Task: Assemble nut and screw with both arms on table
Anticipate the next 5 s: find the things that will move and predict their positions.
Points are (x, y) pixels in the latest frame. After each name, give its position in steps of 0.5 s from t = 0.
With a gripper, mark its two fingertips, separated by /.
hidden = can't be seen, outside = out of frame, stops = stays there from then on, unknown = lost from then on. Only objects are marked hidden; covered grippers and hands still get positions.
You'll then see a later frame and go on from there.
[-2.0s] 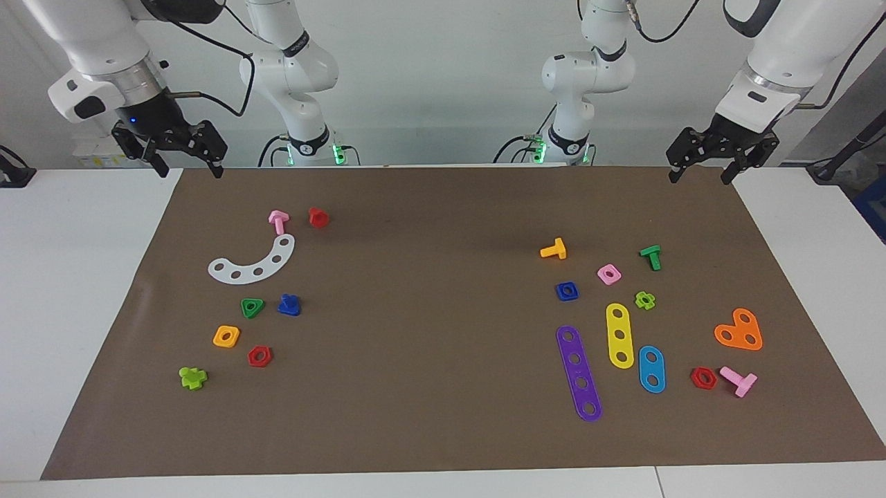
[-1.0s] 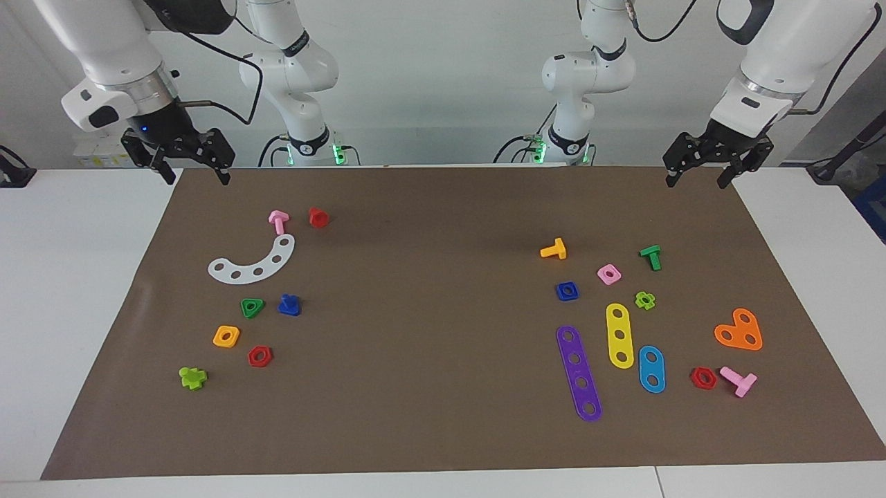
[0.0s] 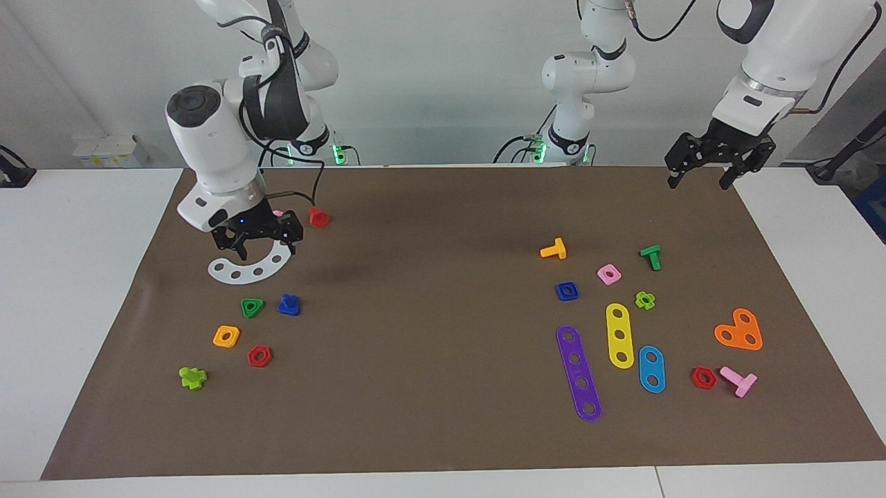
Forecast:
blue screw: (289, 304) (289, 304) (289, 304) (289, 304) (292, 310) (292, 311) (292, 311) (292, 313) (349, 307) (422, 302) (466, 315)
robot's left gripper: (676, 183)/(724, 184) (680, 188)/(729, 188) (680, 188)/(730, 188) (677, 188)/(726, 188) (671, 185)/(719, 185) (662, 182)/(709, 184) (661, 183)/(709, 185) (661, 184)/(709, 185) (656, 190)/(703, 190) (608, 240)/(649, 237) (587, 281)/(623, 276)
robot's right gripper: (245, 254)/(290, 250) (265, 297)/(305, 288) (278, 301)/(301, 295) (283, 301)/(295, 297) (290, 300)/(290, 300) (282, 304)/(299, 300) (281, 312)/(302, 308) (287, 312)/(295, 311) (326, 312)/(335, 311) (452, 305)/(461, 304) (468, 319)/(476, 319)

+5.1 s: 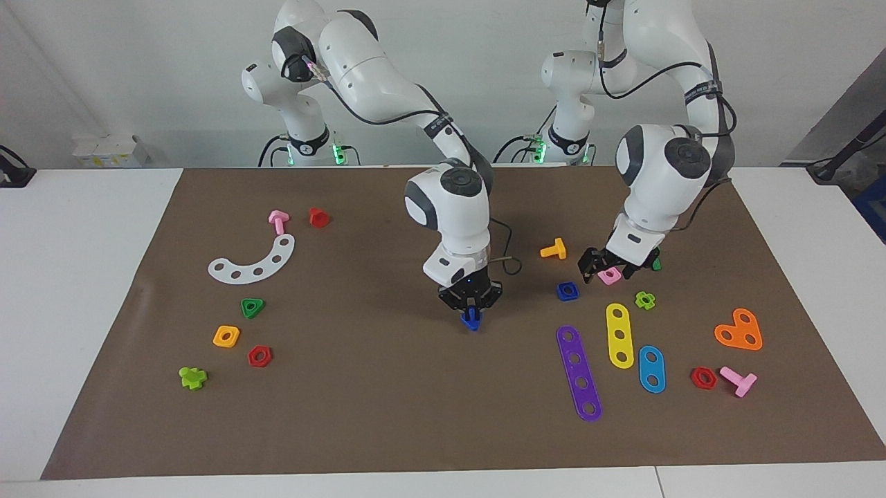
blue square nut: (566, 290) (566, 290) (566, 290) (566, 292) (548, 295) (516, 298) (481, 305) (478, 306) stops
robot's left gripper: (583, 284)/(618, 279) (561, 295)/(591, 290) (559, 292)/(582, 287) (559, 291)/(574, 287) (551, 296)/(568, 293) (492, 298)/(509, 294) (472, 304)/(489, 299) (469, 305)/(486, 300) stops
robot's right gripper: (468, 319)/(476, 319) (455, 317)/(483, 316) (337, 297)/(384, 302) (227, 257)/(278, 262) (164, 189)/(215, 196) (160, 171)/(209, 179) (169, 174)/(217, 180) stops

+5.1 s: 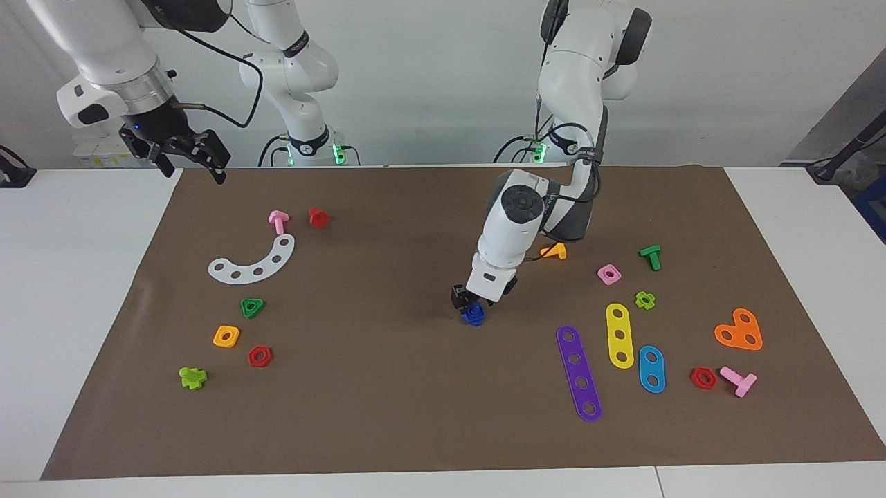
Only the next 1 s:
robot's left gripper: (464, 310)/(488, 303) (498, 313)/(533, 300) (616, 280)/(656, 278)

